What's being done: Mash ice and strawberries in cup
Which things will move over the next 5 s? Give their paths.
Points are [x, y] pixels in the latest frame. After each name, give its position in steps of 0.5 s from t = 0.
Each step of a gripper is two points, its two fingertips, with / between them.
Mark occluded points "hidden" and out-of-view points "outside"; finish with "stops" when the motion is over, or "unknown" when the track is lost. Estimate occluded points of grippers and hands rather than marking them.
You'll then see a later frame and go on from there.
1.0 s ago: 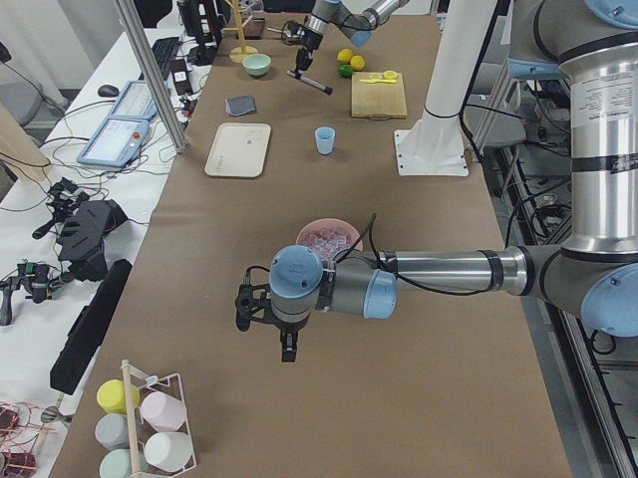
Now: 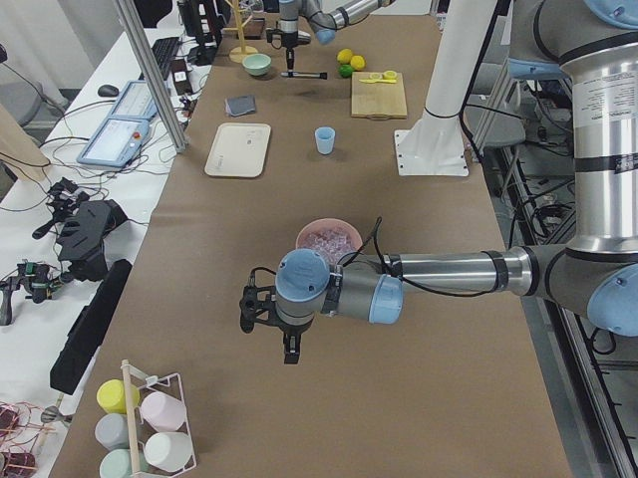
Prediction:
robot's right gripper: [292, 78]/[292, 76] [296, 80]/[296, 78] [298, 82]/[298, 81] [299, 83]/[299, 81] [295, 81]/[296, 76] [287, 62]/[289, 57] [282, 37]/[284, 32] [288, 12]/[289, 6] [307, 7]/[307, 0] outside outside

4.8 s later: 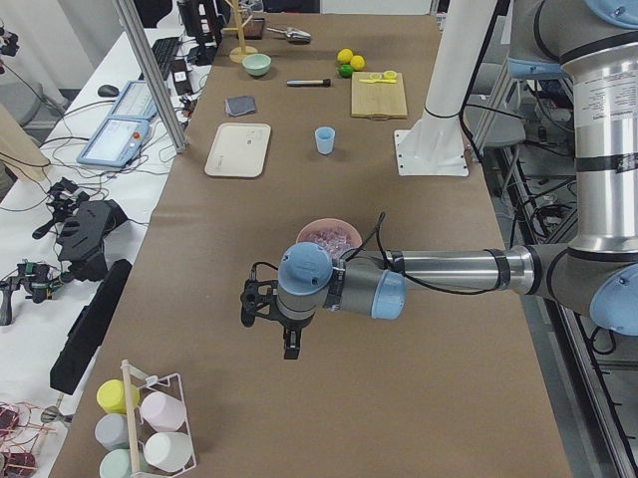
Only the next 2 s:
robot's left gripper: [289, 350]/[291, 312] [288, 351]/[291, 313] [285, 355]/[291, 318] [281, 354]/[287, 316] [269, 340]/[274, 303]

